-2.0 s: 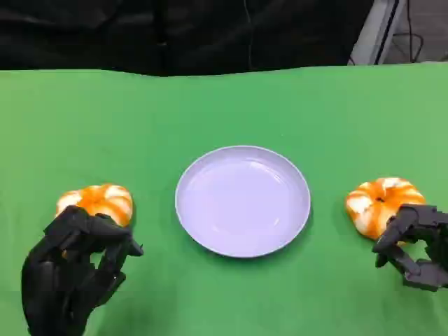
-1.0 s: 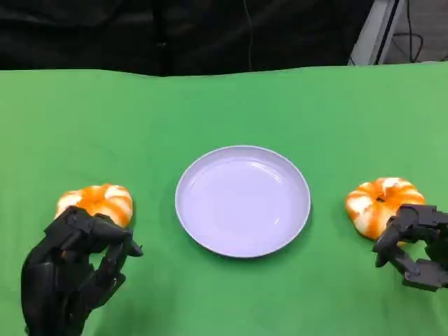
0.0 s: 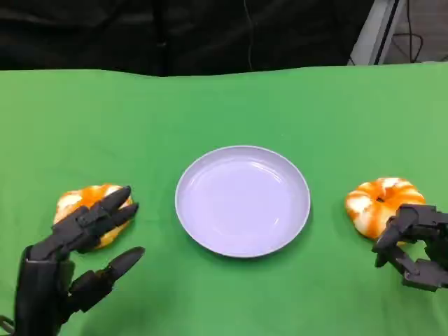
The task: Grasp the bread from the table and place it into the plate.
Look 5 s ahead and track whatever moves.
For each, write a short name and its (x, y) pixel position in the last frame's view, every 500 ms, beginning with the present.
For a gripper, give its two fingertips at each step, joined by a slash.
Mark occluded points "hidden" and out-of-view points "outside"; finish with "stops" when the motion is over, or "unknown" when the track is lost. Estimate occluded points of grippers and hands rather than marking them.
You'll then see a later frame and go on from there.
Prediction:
left gripper: (143, 249)/(130, 188) (137, 253)/(120, 184) (125, 252)/(109, 182) (117, 252)/(103, 181) (110, 252)/(97, 180) (110, 251)/(99, 179) (120, 251)/(111, 181) (125, 249)/(117, 183) (117, 250)/(109, 185) (107, 247)/(111, 186) (105, 245)/(112, 191)

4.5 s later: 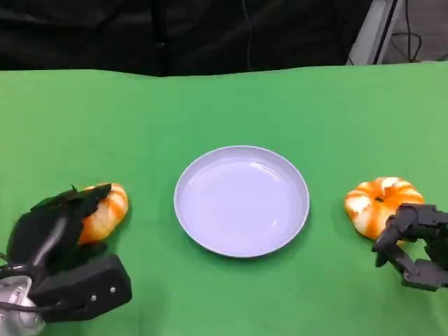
round orange-striped bread: (90, 214) (90, 214) (90, 214) (95, 209) (108, 199) (121, 189) (139, 179) (162, 171) (188, 165) (211, 171) (226, 175)
left gripper: (107, 247)/(111, 186) (105, 245)/(112, 191) (103, 244)/(113, 197) (108, 239)/(118, 197) (121, 229)/(131, 189) (135, 220)/(144, 180) (153, 212)/(164, 172) (175, 205)/(187, 165) (200, 200)/(213, 160) (221, 205)/(236, 168) (234, 209)/(251, 172)

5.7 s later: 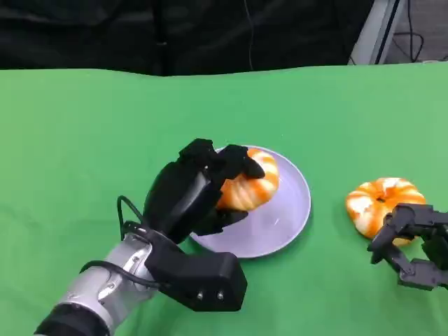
round orange-striped bread: (240, 179) (243, 186) (246, 193) (249, 198) (251, 202) (253, 208) (255, 214) (256, 218) stops
left gripper: (247, 213)/(264, 175) (249, 219)/(267, 179) (251, 224)/(270, 184) (250, 229)/(272, 186) (249, 232)/(272, 183) (251, 229)/(268, 173) (252, 226)/(264, 162) (253, 224)/(260, 154) (254, 219)/(259, 145) (256, 217)/(258, 140) (255, 217)/(257, 140)

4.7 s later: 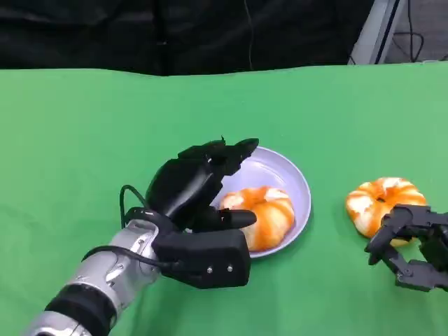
left gripper: (256, 218)/(258, 141) (254, 216)/(256, 139) (252, 214)/(253, 137) (249, 213)/(249, 134) (239, 213)/(236, 133) (225, 215)/(217, 134) (194, 225)/(181, 145) (163, 231)/(146, 152) (147, 235)/(130, 157) (141, 235)/(120, 165) (131, 236)/(115, 182)

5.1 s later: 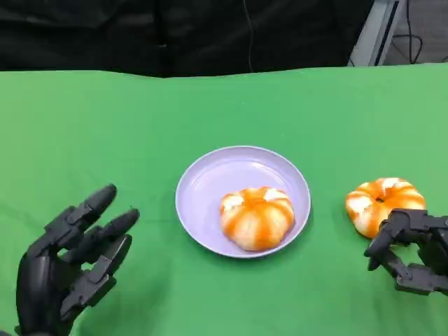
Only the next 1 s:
left gripper: (129, 237)/(114, 186) (127, 235)/(121, 211) (125, 234)/(128, 236)

